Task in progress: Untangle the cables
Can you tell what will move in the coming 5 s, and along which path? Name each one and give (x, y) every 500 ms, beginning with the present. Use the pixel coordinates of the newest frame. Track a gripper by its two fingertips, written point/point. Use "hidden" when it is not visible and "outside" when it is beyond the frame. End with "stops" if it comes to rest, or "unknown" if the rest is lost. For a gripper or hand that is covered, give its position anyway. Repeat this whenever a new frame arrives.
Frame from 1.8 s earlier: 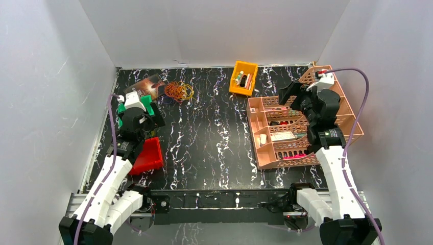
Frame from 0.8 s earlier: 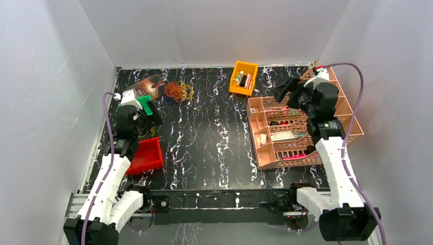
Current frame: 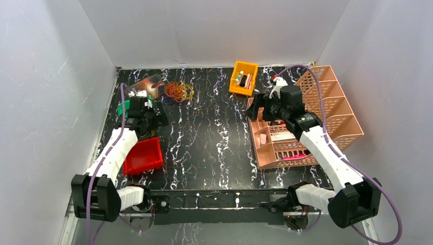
loosely looped yellow cable: (185, 92) (185, 92) (185, 92) (185, 92) (185, 92) (188, 96) (192, 101) (197, 106) (222, 141) (234, 163) (235, 166)
orange cable: (174, 91) (174, 91) (174, 91) (174, 91) (174, 91) (178, 95) (182, 100) (186, 104) (218, 133) (229, 154) (229, 157)
orange cable: (175, 91) (175, 91) (175, 91) (175, 91) (175, 91) (179, 96) (183, 101) (188, 106) (219, 135) (230, 155) (231, 159)
purple cable: (170, 97) (170, 97) (170, 97) (170, 97) (170, 97) (175, 100) (179, 104) (184, 108) (214, 136) (224, 156) (223, 158)
robot's left gripper: (149, 127)/(167, 121) (151, 132)/(169, 127) (147, 115)/(166, 111) (159, 91)/(176, 91) (167, 87)/(183, 88) (180, 93)/(194, 96) (186, 96)/(187, 96) (190, 106)/(190, 106) (212, 123)/(212, 123) (238, 154)/(238, 155) (225, 138)/(239, 150)
robot's right gripper: (246, 112)/(262, 112) (247, 115)/(264, 114) (245, 117)/(262, 116) (249, 118)/(267, 116) (249, 122)/(266, 121) (248, 122)/(265, 122) (248, 122)/(265, 122) (252, 118)/(270, 118) (263, 109)/(282, 111) stops

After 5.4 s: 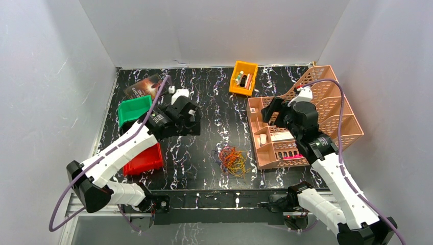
green bin: (136, 111) (135, 111) (134, 111) (139, 118) (146, 123) (149, 124) (149, 124) (151, 123) (156, 121) (167, 122) (168, 122)
black bin: (139, 132) (139, 132) (140, 131) (159, 127) (172, 121) (175, 119) (175, 119) (176, 118) (182, 116) (192, 115) (193, 115)
red bin: (143, 156) (144, 156) (148, 155) (179, 136) (198, 117) (200, 114) (200, 114) (202, 113) (207, 111) (216, 108) (217, 108)
coiled yellow cable: hidden hidden (140, 133) hidden (173, 121) (175, 120) (175, 120) (176, 119) (182, 117) (192, 116) (193, 116)
robot's left gripper: (174, 128)/(196, 129) (149, 157)/(169, 150) (166, 151)/(185, 147) (197, 119)/(215, 118) (206, 106)/(222, 108) (163, 107)/(181, 103) (158, 121)/(175, 115) (162, 123)/(178, 118) (174, 121)/(190, 118) (175, 114)/(191, 111) (167, 112)/(185, 111)
robot's right gripper: (263, 109)/(282, 113) (258, 113)/(276, 116) (257, 113)/(275, 116) (258, 114)/(276, 117) (262, 114)/(280, 118) (261, 115)/(279, 118) (259, 115)/(277, 118) (259, 115)/(277, 118) (257, 115)/(275, 118) (253, 120)/(270, 118) (223, 153)/(233, 140)

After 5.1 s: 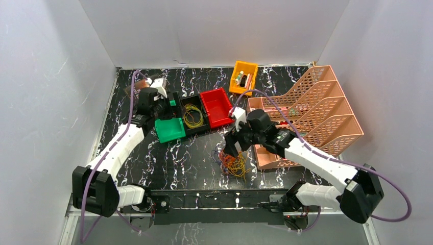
orange cable: (229, 156) (229, 156) (229, 156) (229, 156) (230, 154) (231, 151) (232, 148) (233, 146) (234, 143) (236, 136) (243, 122)
robot's left gripper: (168, 111)/(185, 109) (166, 111)/(183, 110) (165, 111)/(182, 109) (165, 110)/(183, 109) (171, 106)/(187, 106) (191, 116)/(202, 123) (216, 128)/(225, 142) (227, 134)/(235, 145) (235, 140)/(238, 144) (237, 150)/(237, 151) (236, 152)/(237, 153)
robot's right gripper: (224, 150)/(235, 138) (222, 154)/(228, 144) (223, 152)/(226, 147) (223, 149)/(223, 149) (225, 138)/(225, 138) (227, 128)/(227, 128) (231, 124)/(231, 124) (230, 125)/(230, 125) (232, 119)/(232, 119) (241, 106)/(241, 106) (257, 87)/(257, 87)

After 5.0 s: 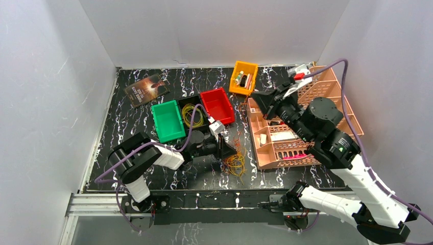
orange cable: (242, 124) (264, 103) (286, 82) (306, 63) (265, 76) (236, 85) (226, 87) (215, 92) (216, 96) (216, 104) (216, 107)
robot's left gripper: (236, 151)/(237, 152) (236, 154)/(236, 154) (235, 156)/(235, 156) (234, 158)/(234, 158) (231, 150)/(236, 155) (215, 134)/(227, 142) (175, 131)/(193, 130) (161, 128)/(181, 127) stops
robot's right gripper: (252, 93)/(252, 93) (267, 77)/(267, 77) (281, 67)/(281, 67) (318, 49)/(318, 49) (308, 45)/(308, 45) (250, 61)/(250, 61) (235, 62)/(235, 62) (222, 66)/(222, 66) (215, 71)/(215, 71) (219, 79)/(219, 79) (219, 96)/(224, 94)

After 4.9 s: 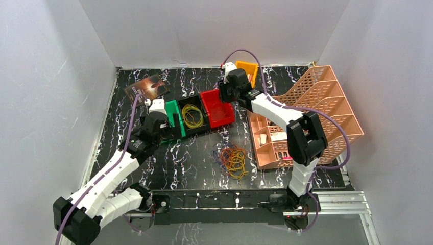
orange cable: (233, 154) (233, 154) (233, 154) (233, 154) (233, 154) (233, 153) (235, 143) (235, 136) (235, 129) (235, 122) (235, 119)
robot's left gripper: (158, 129)/(178, 128) (166, 128)/(185, 128) (187, 129)/(204, 134) (190, 128)/(208, 132) (191, 128)/(208, 133) (193, 124)/(210, 129) (211, 122)/(226, 132) (221, 120)/(235, 133) (223, 120)/(235, 131) (231, 129)/(231, 129) (219, 129)/(228, 136)
robot's right gripper: (219, 96)/(225, 94) (232, 109)/(240, 106) (244, 137)/(252, 137) (245, 144)/(252, 145) (245, 143)/(250, 144) (246, 141)/(246, 141) (245, 124)/(245, 124) (244, 110)/(244, 110) (243, 112)/(243, 112) (245, 110)/(245, 110) (248, 109)/(248, 109)

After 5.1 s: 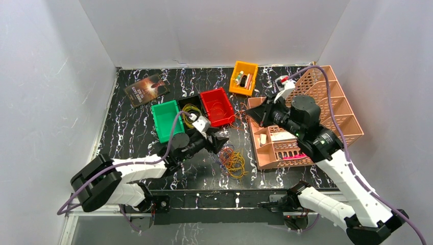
orange cable: (235, 119) (235, 118) (234, 118) (234, 117) (237, 116) (241, 115) (240, 119) (239, 122) (239, 118) (247, 110) (258, 106)
robot's left gripper: (220, 129)/(228, 137) (214, 127)/(223, 130) (218, 126)/(224, 127) (224, 125)/(228, 127) (224, 123)/(224, 123) (199, 131)/(199, 131) (192, 133)/(196, 132) (185, 132)/(203, 132) (182, 134)/(201, 135) (185, 134)/(202, 140) (196, 128)/(207, 140)
robot's right gripper: (247, 110)/(247, 110) (248, 111)/(248, 111) (246, 111)/(246, 111) (244, 111)/(244, 111) (245, 110)/(245, 110) (274, 99)/(274, 99) (274, 97)/(274, 97) (263, 91)/(263, 91) (256, 82)/(256, 82) (284, 72)/(284, 72) (271, 77)/(271, 77)

